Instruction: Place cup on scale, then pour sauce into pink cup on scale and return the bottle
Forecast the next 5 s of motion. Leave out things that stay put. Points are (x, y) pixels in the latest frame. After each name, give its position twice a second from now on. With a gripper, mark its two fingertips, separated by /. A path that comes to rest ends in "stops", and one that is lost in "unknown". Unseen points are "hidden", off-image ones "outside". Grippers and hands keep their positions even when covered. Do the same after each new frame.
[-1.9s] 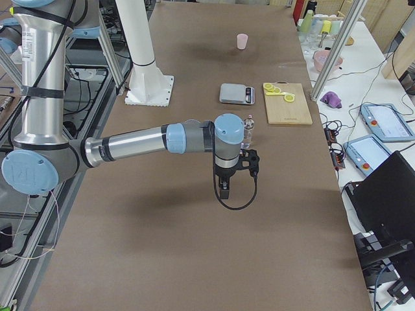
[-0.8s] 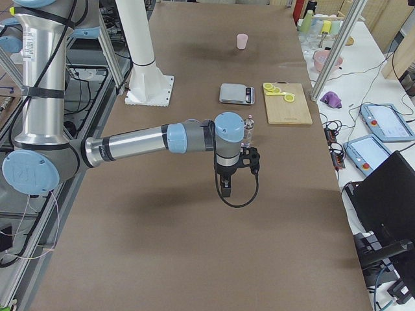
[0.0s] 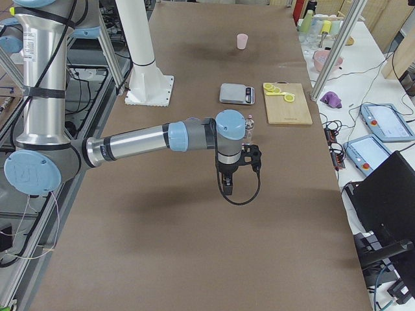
robot's left gripper: outside/(235, 0) outside outside (241, 3)/(242, 8) (243, 14)/(246, 19) (243, 20)/(245, 25) (243, 25)/(244, 31) (242, 30)/(244, 35) (240, 34)/(241, 40) (240, 38)/(240, 41) (242, 38)/(242, 39)

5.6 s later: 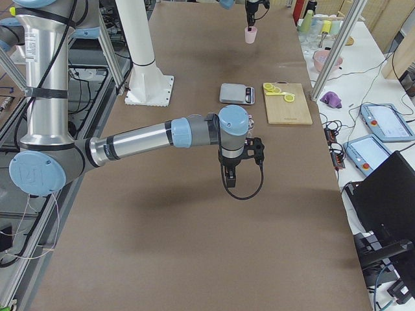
pink cup: (250, 35) (246, 47) (241, 59) (238, 69) (236, 77) (236, 79) stops
robot's left gripper: (248, 33)/(248, 33) (244, 44)/(245, 44) (239, 55)/(239, 55) (238, 67)/(238, 68) (233, 73)/(233, 74) (231, 76)/(231, 76) (232, 78)/(232, 78) (233, 78)/(234, 79) (233, 71)/(239, 77) (239, 60)/(246, 66) (242, 45)/(249, 50)
robot's right gripper: (227, 163)/(230, 184) (229, 160)/(231, 181) (228, 157)/(230, 178) (228, 155)/(230, 176) (228, 154)/(230, 174) (228, 153)/(230, 174) (228, 152)/(230, 173) (228, 152)/(230, 172) (228, 150)/(230, 170) (230, 146)/(232, 167) (237, 133)/(237, 151)

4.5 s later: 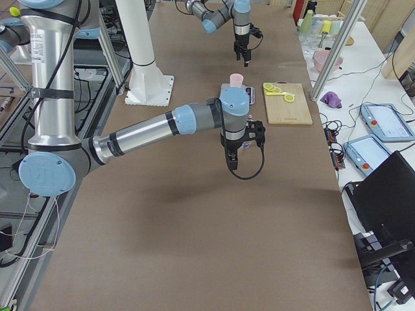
robot's left gripper: (239, 61)/(246, 67) (242, 45)/(249, 50) (244, 42)/(250, 47) (244, 41)/(250, 47) (244, 41)/(250, 47) stops
robot's right gripper: (230, 147)/(232, 167) (237, 134)/(237, 151) (232, 123)/(232, 139) (225, 120)/(225, 135) (225, 125)/(226, 139) (226, 129)/(228, 141) (228, 132)/(231, 144) (233, 132)/(237, 144) (240, 133)/(244, 145) (244, 131)/(248, 142) (245, 132)/(249, 143)

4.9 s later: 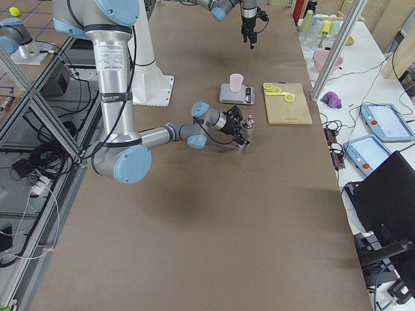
clear glass sauce bottle: (246, 133) (248, 130) (250, 128) (252, 122) (255, 107) (250, 99) (244, 92) (239, 89) (237, 88) (238, 89) (239, 91)
robot's left gripper: (245, 44)/(251, 50) (245, 44)/(251, 50) (245, 44)/(251, 50) (245, 44)/(251, 50) (247, 40)/(253, 46) (252, 24)/(256, 30) (251, 12)/(253, 19) (249, 6)/(250, 12) stops
robot's right gripper: (245, 132)/(249, 143) (245, 131)/(250, 143) (248, 131)/(251, 140) (252, 122)/(256, 130) (255, 110)/(260, 116) (251, 104)/(255, 107) (244, 99)/(248, 99) (239, 97)/(243, 93) (238, 94)/(241, 89) (239, 96)/(242, 90) (242, 98)/(245, 92)

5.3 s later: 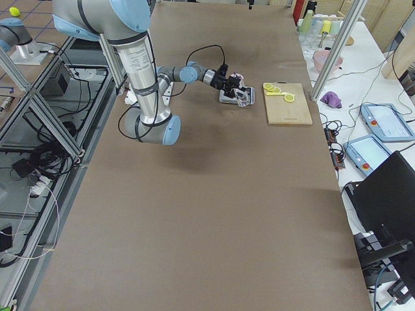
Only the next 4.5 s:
clear glass sauce bottle: (240, 91) (243, 92) (245, 91) (246, 90) (246, 88) (247, 87) (248, 85) (249, 83) (247, 85) (246, 87)
robot's right gripper: (243, 98)/(246, 92) (246, 98)/(248, 91) (248, 97)/(250, 89) (249, 97)/(251, 88) (250, 94)/(251, 86) (251, 92)/(252, 83) (252, 90)/(252, 81) (253, 88)/(253, 79) (251, 90)/(252, 83) (248, 90)/(249, 86)

